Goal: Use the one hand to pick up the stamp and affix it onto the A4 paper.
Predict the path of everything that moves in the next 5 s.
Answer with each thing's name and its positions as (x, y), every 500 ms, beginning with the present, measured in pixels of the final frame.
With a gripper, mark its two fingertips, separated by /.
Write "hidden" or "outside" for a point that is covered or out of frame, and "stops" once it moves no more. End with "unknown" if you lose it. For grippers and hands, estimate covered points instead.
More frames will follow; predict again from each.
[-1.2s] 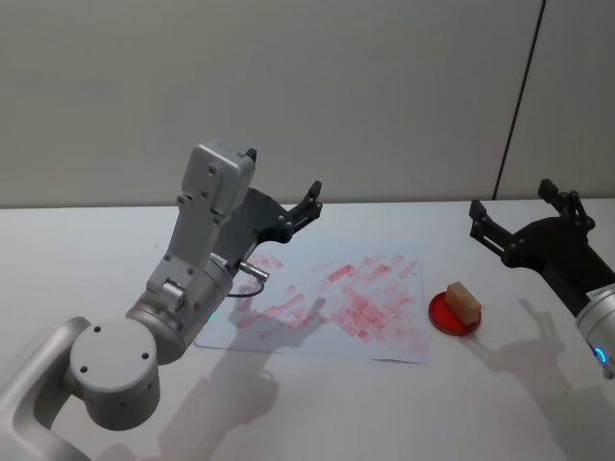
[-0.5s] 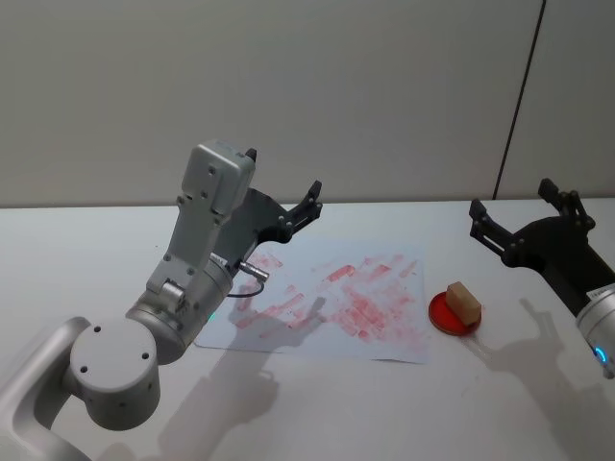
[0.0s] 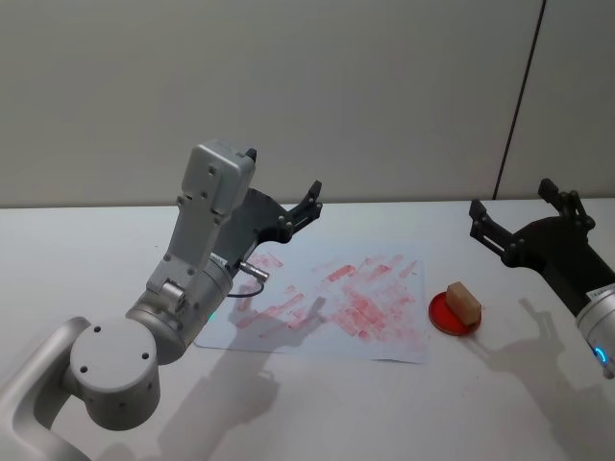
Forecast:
tan rectangular stamp: (463, 303) (463, 303) (463, 303) (463, 303) (463, 303) (463, 303) (463, 303) (462, 302) (461, 300) (459, 298) (416, 248)
robot's right gripper: (477, 206)/(542, 186) (488, 226)/(551, 206) (471, 265)/(527, 243) (441, 296)/(490, 271) (434, 315)/(480, 289) (432, 317)/(478, 290) (430, 309)/(477, 282) (431, 305)/(474, 281) (441, 299)/(464, 285) (447, 290)/(457, 284) (406, 238)/(417, 231)

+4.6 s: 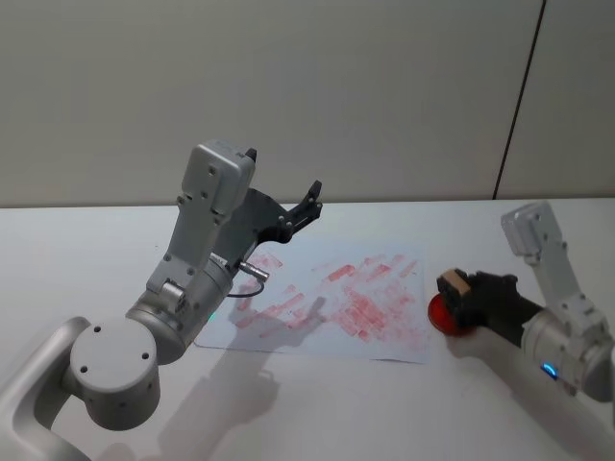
tan rectangular stamp: (456, 289) (406, 237) (337, 249) (327, 272) (316, 295) (327, 246) (391, 216) (427, 238) (446, 266) (452, 284) (452, 295)
robot's right gripper: (444, 283)/(455, 277) (391, 231)/(402, 224) (322, 245)/(332, 238) (305, 293)/(314, 285) (303, 299)/(312, 291) (308, 242)/(318, 235) (379, 200)/(390, 194) (418, 231)/(429, 225) (436, 262)/(447, 256) (439, 279)/(450, 273) (440, 289)/(450, 283)

